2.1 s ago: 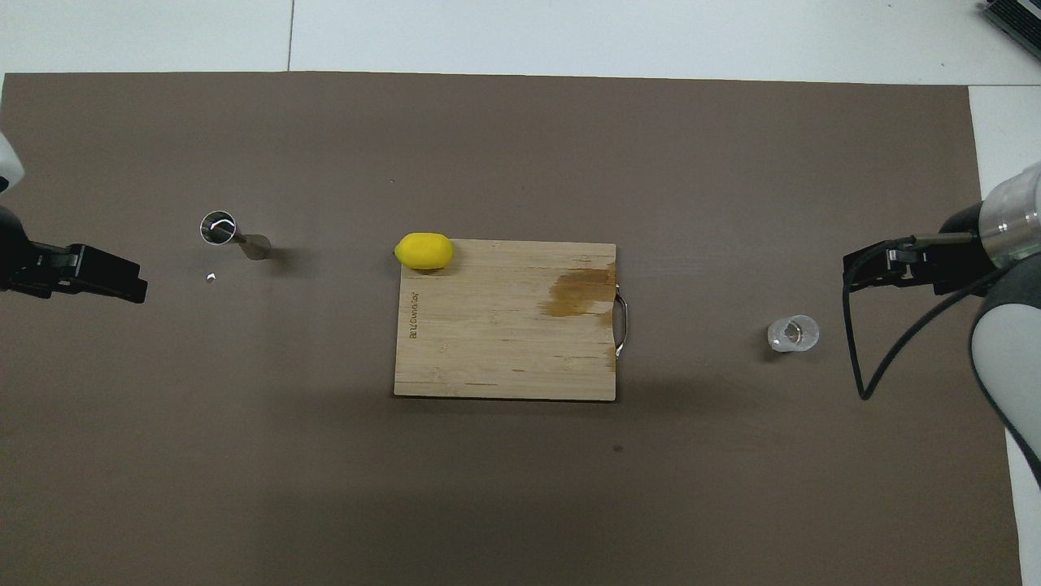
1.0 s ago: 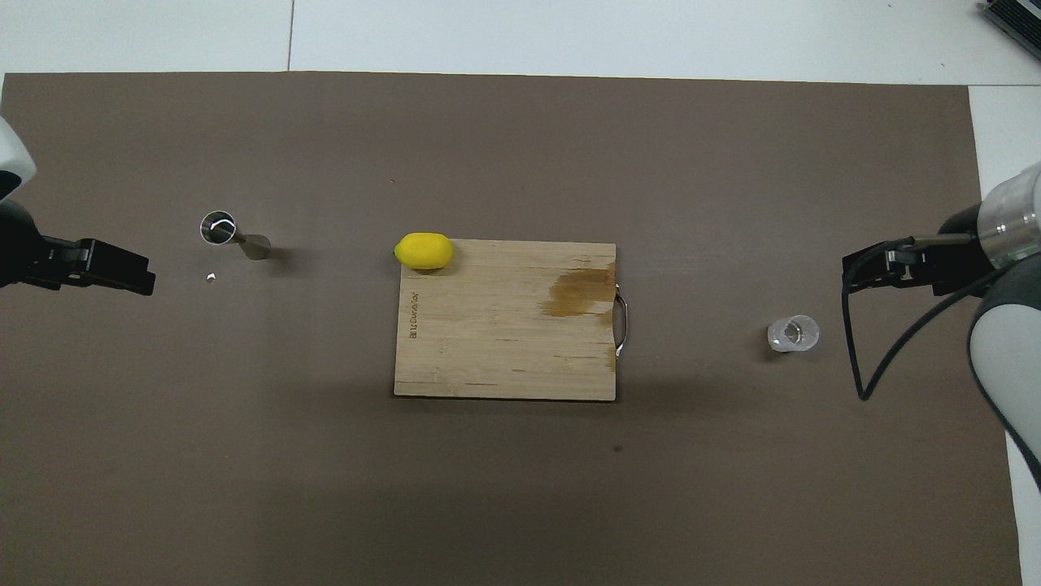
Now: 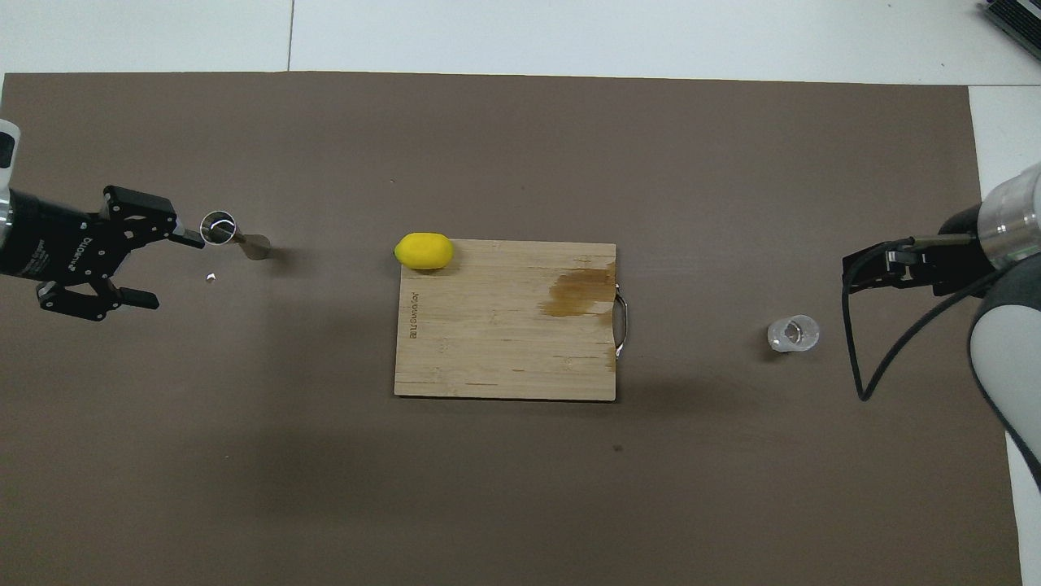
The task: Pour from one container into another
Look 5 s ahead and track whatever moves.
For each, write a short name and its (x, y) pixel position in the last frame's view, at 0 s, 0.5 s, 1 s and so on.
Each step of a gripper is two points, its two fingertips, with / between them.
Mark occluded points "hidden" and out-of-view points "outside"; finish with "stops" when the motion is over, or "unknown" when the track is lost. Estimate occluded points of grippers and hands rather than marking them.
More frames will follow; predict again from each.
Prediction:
steel jigger: (234, 236) (234, 236) (234, 236) (234, 236) (234, 236) (234, 236) (237, 237) (257, 234) (328, 208) (428, 204) (568, 250)
robot's left gripper: (196, 244)/(152, 299) (181, 188)/(188, 261) (186, 193)/(205, 252) (199, 200)/(220, 253) (211, 207)/(230, 260) (217, 213)/(234, 256) (224, 219)/(234, 248) (234, 219)/(244, 248) (333, 186)/(340, 219) (470, 180)/(481, 213) (571, 234)/(584, 266)

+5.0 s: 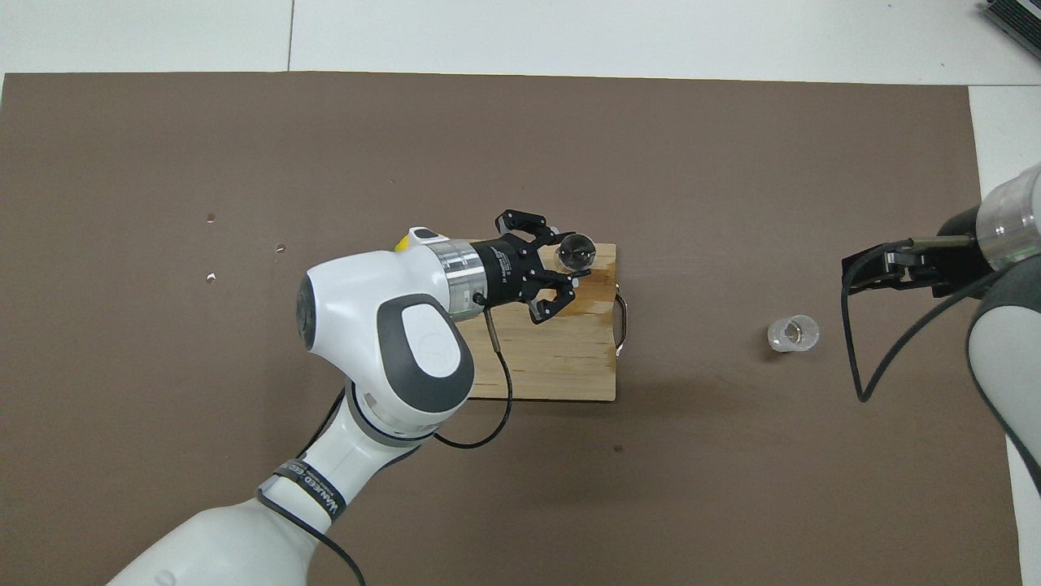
steel jigger: (576, 252) (579, 270) (583, 282) stops
robot's left gripper: (574, 236)/(587, 268) (574, 253)/(588, 283) (582, 266)/(596, 296) (582, 270)/(595, 300) (570, 262)/(592, 309) (567, 239)/(593, 302) (475, 191)/(483, 266) (296, 139)/(296, 213) (225, 199)/(166, 244) (165, 278)/(78, 282) (131, 284)/(39, 284)
robot's right gripper: (933, 286)/(849, 284) (932, 287)/(848, 286) (932, 288)/(848, 286) (932, 288)/(848, 286) (931, 288)/(848, 286) (933, 288)/(848, 286) (954, 289)/(873, 277) (929, 309)/(872, 252) (884, 324)/(863, 257) (839, 333)/(839, 269) (827, 344)/(831, 286)

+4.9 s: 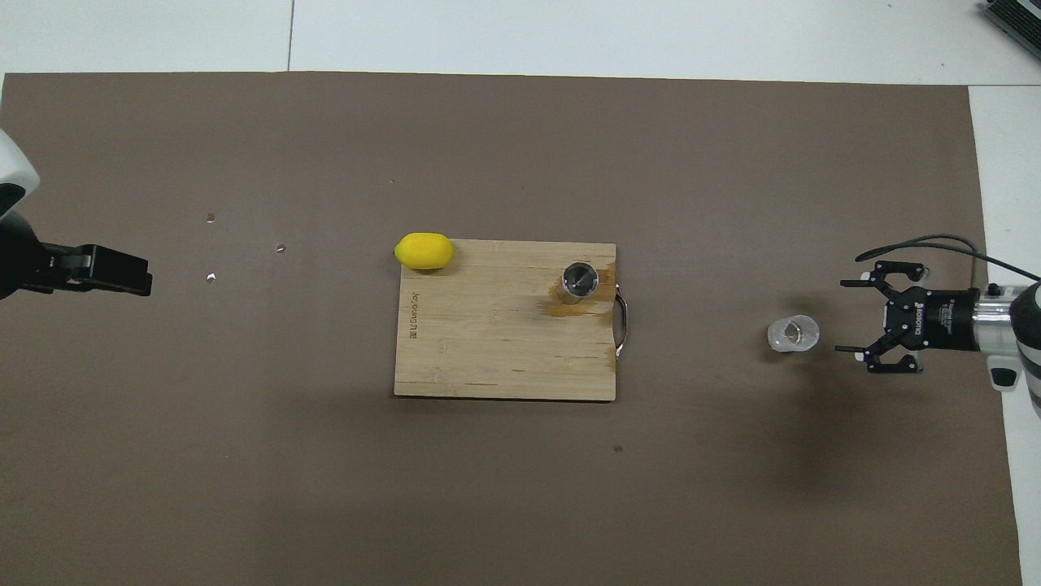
small clear cup: (792, 334) (792, 334) (792, 334) (792, 326) (742, 287) (696, 260) (642, 259) (614, 271) (609, 271) (606, 273) hidden
robot's left gripper: (140, 283)/(47, 282) (121, 283)/(28, 284) stops
robot's right gripper: (836, 343)/(839, 284) (797, 353)/(802, 297) (783, 353)/(788, 300) (778, 336)/(781, 305) (729, 303)/(731, 270) (671, 276)/(671, 241) (635, 280)/(629, 246) (620, 291)/(609, 258) (625, 283)/(612, 251) stops

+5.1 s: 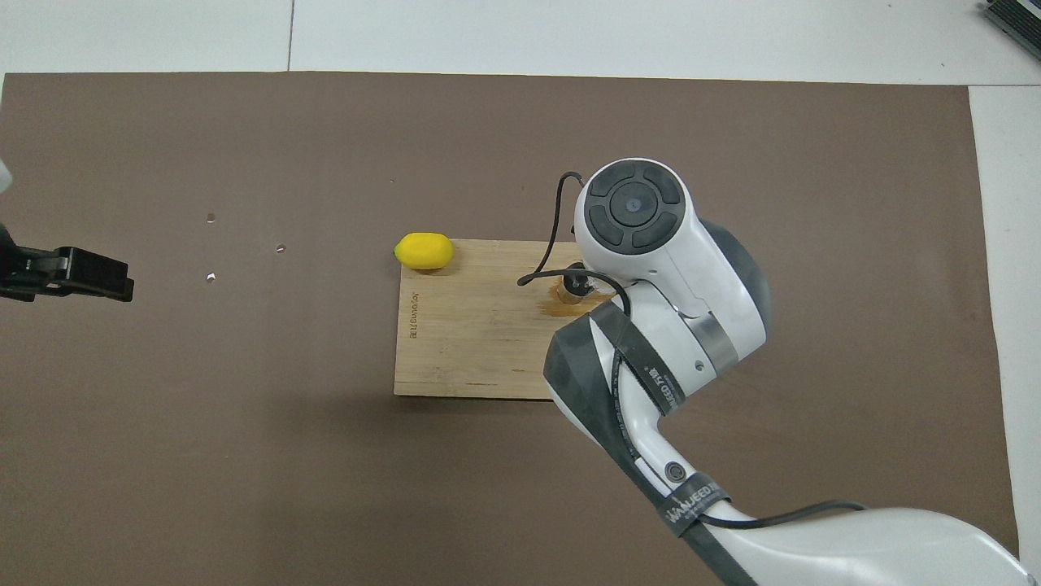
small clear cup: hidden hidden hidden hidden (599, 273) (604, 271) (632, 252) (675, 250) (711, 266) (775, 313) (782, 328)
robot's right gripper: (626, 282)/(610, 251) (625, 281)/(608, 251) (630, 278)/(612, 247) (629, 277)/(613, 245) (620, 280)/(607, 247) (623, 279)/(613, 245) (640, 271)/(636, 238) (678, 266)/(676, 234) (717, 302)/(715, 271) (764, 328)/(761, 298) (773, 346)/(767, 305)

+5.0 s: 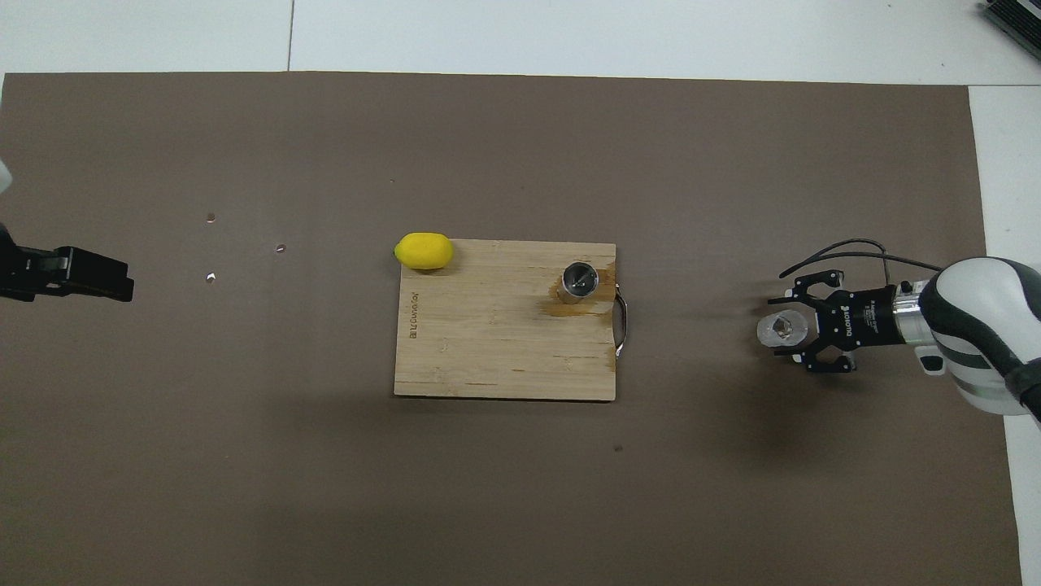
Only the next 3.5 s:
robot's right gripper: (773, 347)/(768, 304) (794, 345)/(787, 287) (780, 336)/(750, 284) (766, 317)/(706, 291) (846, 283)/(770, 270) (909, 282)/(820, 274) (915, 292)/(829, 291) (917, 285)/(835, 292)

